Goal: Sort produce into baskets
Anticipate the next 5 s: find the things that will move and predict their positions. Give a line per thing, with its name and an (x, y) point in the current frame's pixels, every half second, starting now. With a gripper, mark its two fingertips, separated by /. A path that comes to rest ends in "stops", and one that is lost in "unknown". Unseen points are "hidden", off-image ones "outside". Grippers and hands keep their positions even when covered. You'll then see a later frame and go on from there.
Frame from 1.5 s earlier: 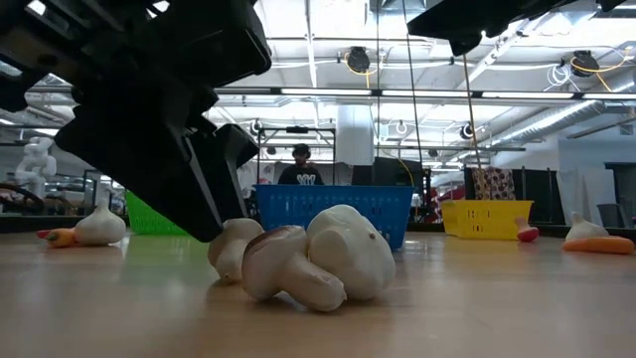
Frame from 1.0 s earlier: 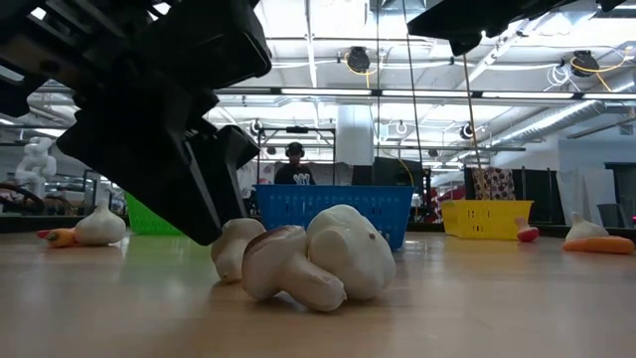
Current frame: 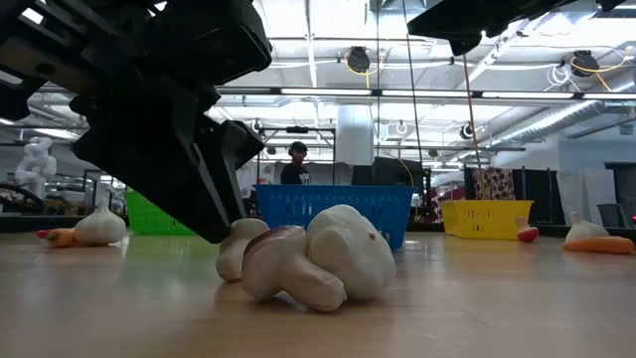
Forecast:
small brown-capped mushroom: (242, 250) (242, 249) (242, 248) (241, 248) (241, 248) (248, 245) (256, 160) (292, 152) (326, 166) hidden hidden
robot's left gripper: (243, 240)/(225, 240) (250, 239)/(249, 239) (240, 208)/(239, 208) (247, 219)/(219, 216) (262, 256)/(222, 259) (258, 290)/(232, 302) (258, 197)/(251, 196) (315, 163)/(316, 164) (333, 179)/(334, 178) (344, 159)/(350, 159) (399, 56)/(407, 39)
robot's right gripper: (406, 30)/(406, 30) (406, 29)/(406, 29) (406, 30)/(406, 30) (406, 30)/(406, 30) (406, 29)/(406, 29) (406, 29)/(406, 29) (406, 32)/(406, 32) (408, 53)/(408, 53) (418, 70)/(418, 70) (452, 68)/(452, 68) (544, 63)/(544, 63)

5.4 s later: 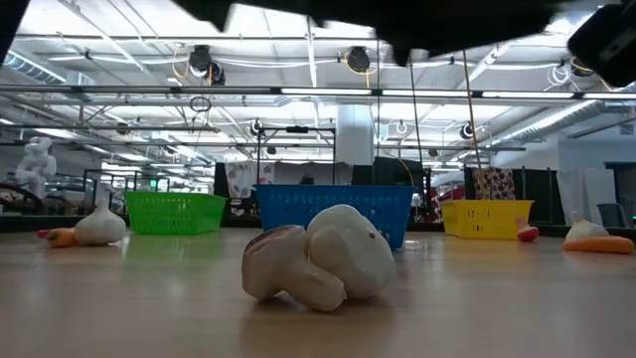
robot's left gripper: (573, 16)/outside outside outside outside outside outside outside outside outside outside outside
robot's right gripper: outside outside outside outside outside outside outside outside outside outside (616, 7)/(616, 7)

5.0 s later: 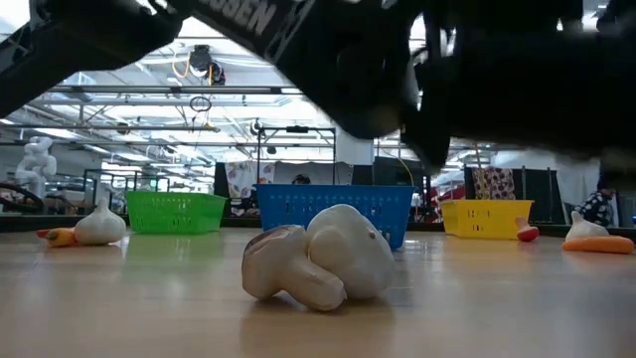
red-capped mushroom: hidden hidden hidden hidden hidden hidden hidden (440, 116) (330, 49) (301, 62) (298, 96)
robot's left gripper: outside outside outside outside outside outside outside (409, 100)/(409, 107) (329, 50)/(328, 52) (310, 37)/(311, 37) (313, 90)/(315, 88)
robot's right gripper: (616, 7)/(616, 7) (605, 8)/(605, 8) (604, 8)/(604, 8) (604, 8)/(604, 8) (604, 8)/(604, 8) (621, 7)/(621, 7) (620, 9)/(620, 9) (617, 11)/(617, 11) (622, 5)/(622, 5) outside outside

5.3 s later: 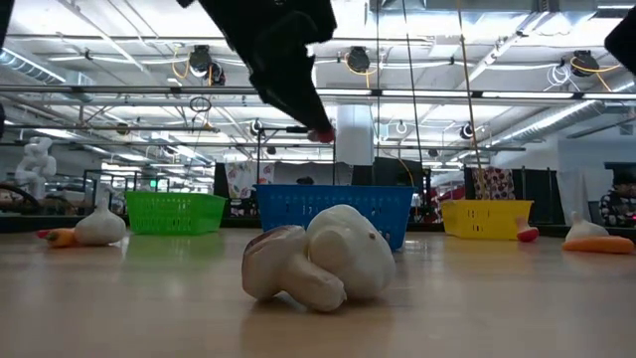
brown-capped mushroom: (289, 268) (289, 268) (289, 268) (289, 268) (289, 268) (289, 268) (253, 266) (205, 261) stops
white garlic bulb: (350, 253) (350, 253) (350, 253) (350, 253) (350, 253) (350, 253) (408, 250) (489, 247) (503, 249) stops
robot's left gripper: (327, 132)/(329, 131) (324, 156)/(329, 154) (347, 86)/(352, 60) outside (322, 139)/(286, 81) (307, 226)/(275, 224) (303, 288)/(278, 312) (325, 278)/(297, 297) (309, 199)/(278, 179) (261, 222)/(225, 214) (257, 253)/(232, 255)
robot's right gripper: outside (616, 28)/(616, 28) (616, 30)/(616, 30) (615, 39)/(615, 39) (601, 44)/(601, 44) stops

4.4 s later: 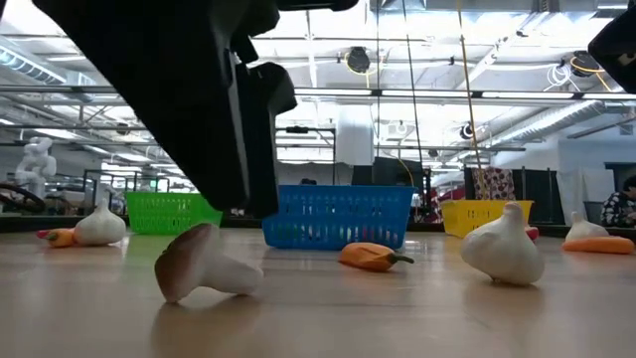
brown-capped mushroom: (204, 265) (204, 261) (203, 259) (200, 259) (197, 259) (294, 172) hidden hidden hidden hidden hidden
robot's left gripper: (270, 220)/(235, 213) (252, 252)/(226, 255) (263, 275)/(251, 283) (246, 308)/(227, 330) (249, 304)/(247, 306) (358, 133)/(358, 132) (361, 161)/(364, 161) (307, 134)/(310, 131) (72, 33)/(24, 2) outside outside
robot's right gripper: (602, 44)/(602, 44) (602, 44)/(602, 44) (602, 44)/(602, 44) (601, 44)/(601, 44) (601, 44)/(601, 44) (602, 44)/(602, 44) (626, 47)/(626, 47) (629, 49)/(629, 49) (604, 84)/(604, 84) (559, 96)/(559, 96) (540, 102)/(540, 102)

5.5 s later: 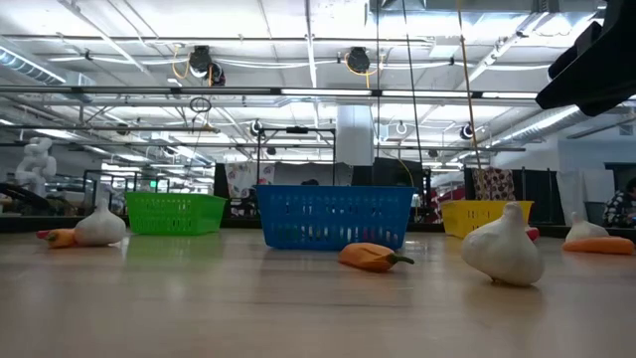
robot's left gripper: outside outside outside outside outside outside (335, 140)/(338, 137) (334, 159)/(342, 157) (246, 138)/(246, 131) (34, 173)/outside outside
robot's right gripper: (540, 102)/(540, 102) (540, 102)/(540, 102) (540, 102)/(540, 102) (541, 102)/(541, 102) (541, 102)/(541, 102) (540, 102)/(540, 102) (553, 105)/(553, 105) stops

